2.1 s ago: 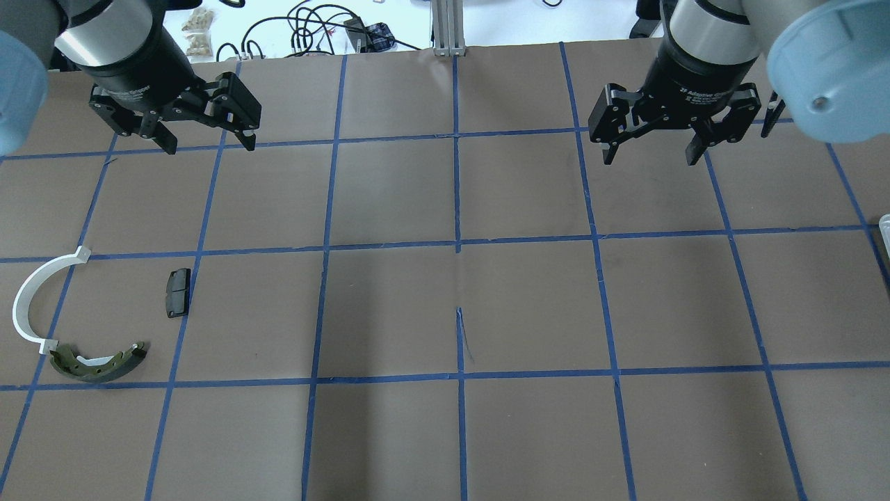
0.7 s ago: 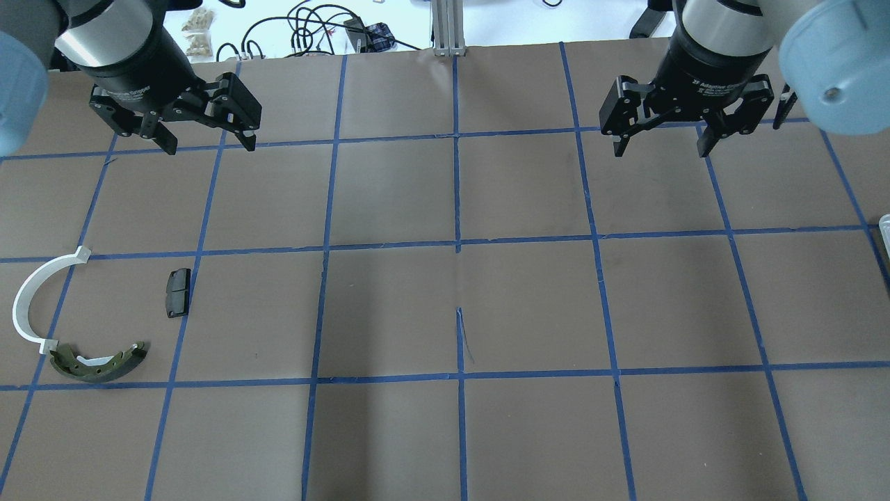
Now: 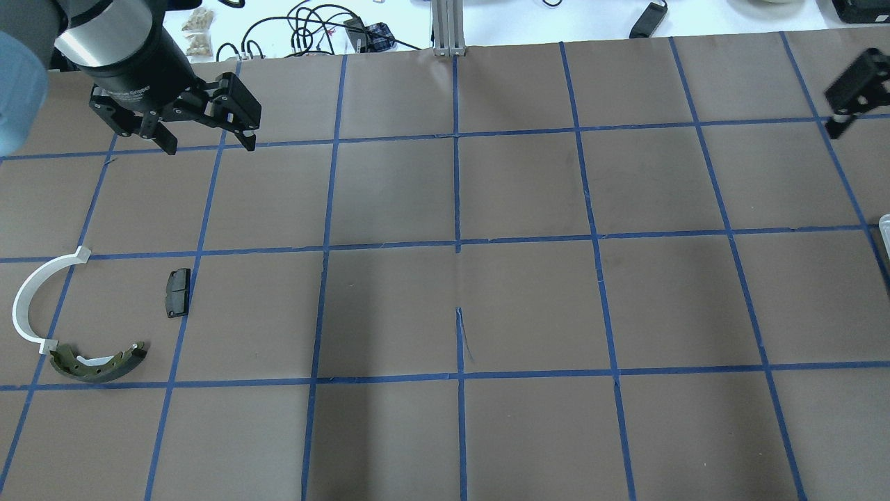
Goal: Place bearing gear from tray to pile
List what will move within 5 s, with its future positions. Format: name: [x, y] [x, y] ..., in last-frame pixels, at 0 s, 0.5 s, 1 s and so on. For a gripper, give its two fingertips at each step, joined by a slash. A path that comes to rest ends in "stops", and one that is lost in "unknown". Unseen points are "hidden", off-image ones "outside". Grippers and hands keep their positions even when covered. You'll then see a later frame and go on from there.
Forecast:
small black bearing gear: hidden hidden hidden hidden hidden hidden hidden hidden hidden [782, 189] [569, 208]
robot's right gripper: [847, 135]/outside outside outside outside outside outside outside outside outside [753, 190]/[764, 189] [551, 203]/[560, 205]

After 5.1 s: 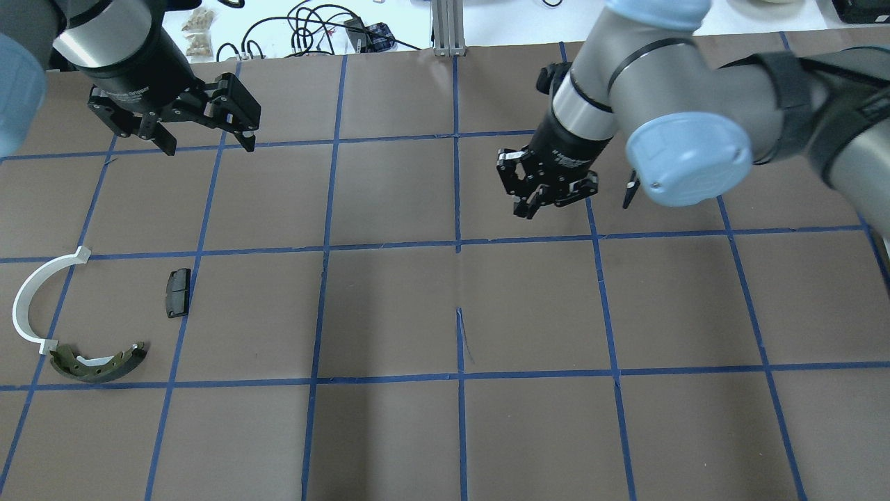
small black bearing gear: [524, 212] [449, 251] [417, 287] [420, 295] [420, 295] [420, 295] [420, 295] [420, 295] [418, 295] [413, 294] [374, 275]
robot's left gripper: [178, 149]/[250, 146] [178, 150]/[250, 146] [178, 150]/[250, 146] [182, 151]/[254, 147] [235, 182]/[303, 180] [339, 244]/[397, 238] [389, 287]/[441, 279] [406, 293]/[456, 285] [409, 300]/[446, 294] [405, 299]/[421, 296] [376, 278]/[389, 276]
robot's right gripper: [521, 209]/[531, 212] [438, 254]/[448, 256] [430, 224]/[475, 233] [585, 196]/[648, 192] [862, 203]/outside outside outside outside outside outside outside

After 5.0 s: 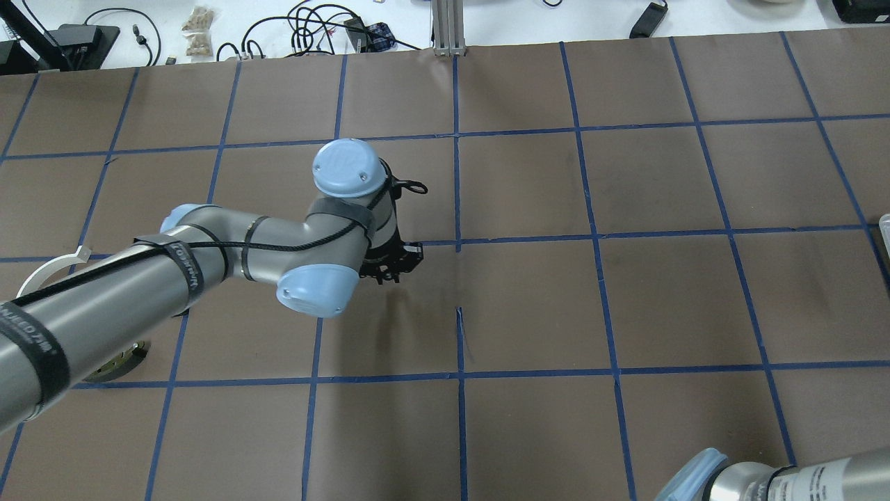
small black bearing gear: [385, 277] [254, 254] [146, 264] [132, 274] [133, 277] [133, 277] [133, 277] hidden hidden [133, 277] [133, 277]
small black bearing gear: hidden [823, 259] [637, 236] [499, 246] [463, 254] [462, 291] stops
robot's left gripper: [383, 281]/[396, 279] [251, 253]/[264, 254] [142, 264]/[155, 266] [125, 275]/[138, 276] [108, 250]/[151, 257] [137, 201]/[186, 209] [249, 198]/[303, 196] [379, 240]/[432, 239] [429, 287]/[480, 287] [435, 289]/[485, 288] [440, 294]/[480, 293]
robot's right gripper: outside [837, 264]/[852, 269] [627, 231]/[642, 240] [493, 241]/[506, 249] [452, 252]/[465, 259] [435, 207]/[476, 233] [492, 90]/[545, 129] [581, 76]/[656, 92] [606, 102]/[679, 102] [603, 95]/[674, 93] [605, 119]/[677, 118]

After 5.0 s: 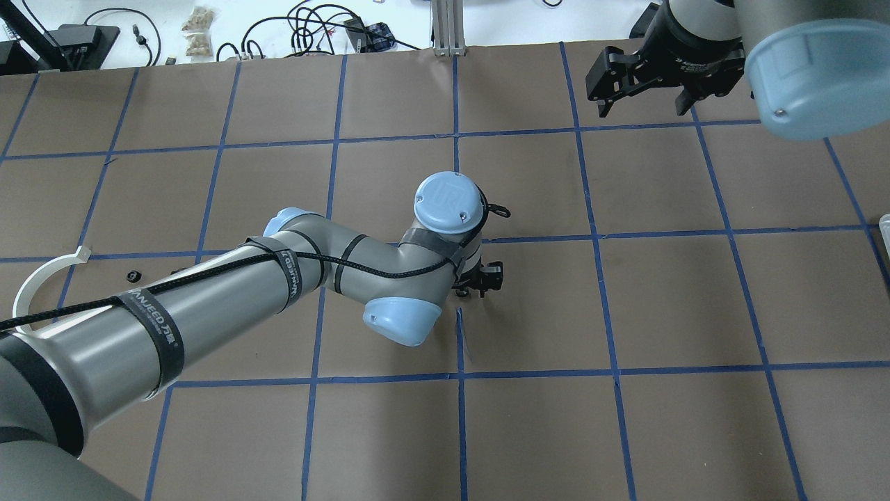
small black bearing gear: [462, 291] [440, 276] [419, 261] [300, 234] [186, 244] [124, 267] [135, 276] [139, 277] [146, 280] stops
robot's left gripper: [440, 294]/[480, 293] [453, 295]/[467, 294] [428, 271]/[442, 270] [304, 228]/[318, 229] [153, 246]/[165, 248] [115, 267]/[127, 268] [125, 275]/[137, 277] [129, 276]/[140, 278] [119, 270]/[143, 274] [101, 220]/[145, 231] [148, 170]/[200, 178]
robot's right gripper: [605, 117]/[677, 116] [603, 136]/[675, 135] stops

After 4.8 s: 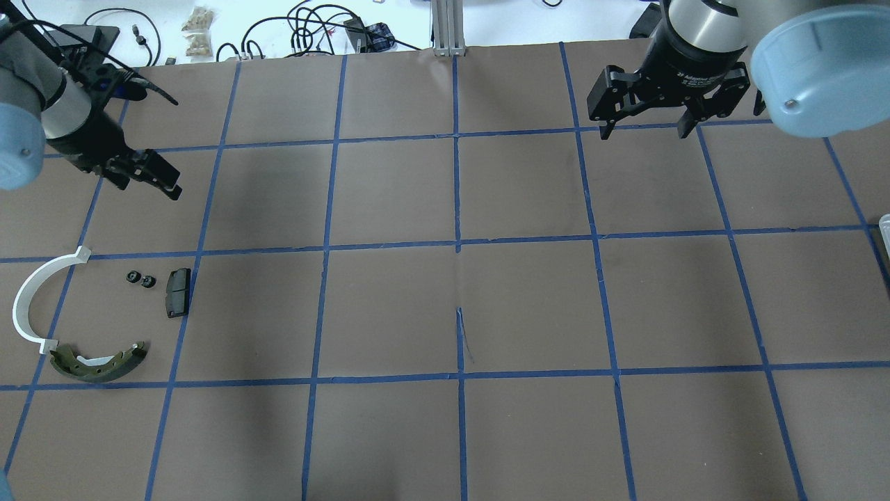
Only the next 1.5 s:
robot's left gripper: [129, 187]/[177, 196] [182, 150]/[242, 157] [201, 166]/[273, 164] [210, 174]/[282, 169]

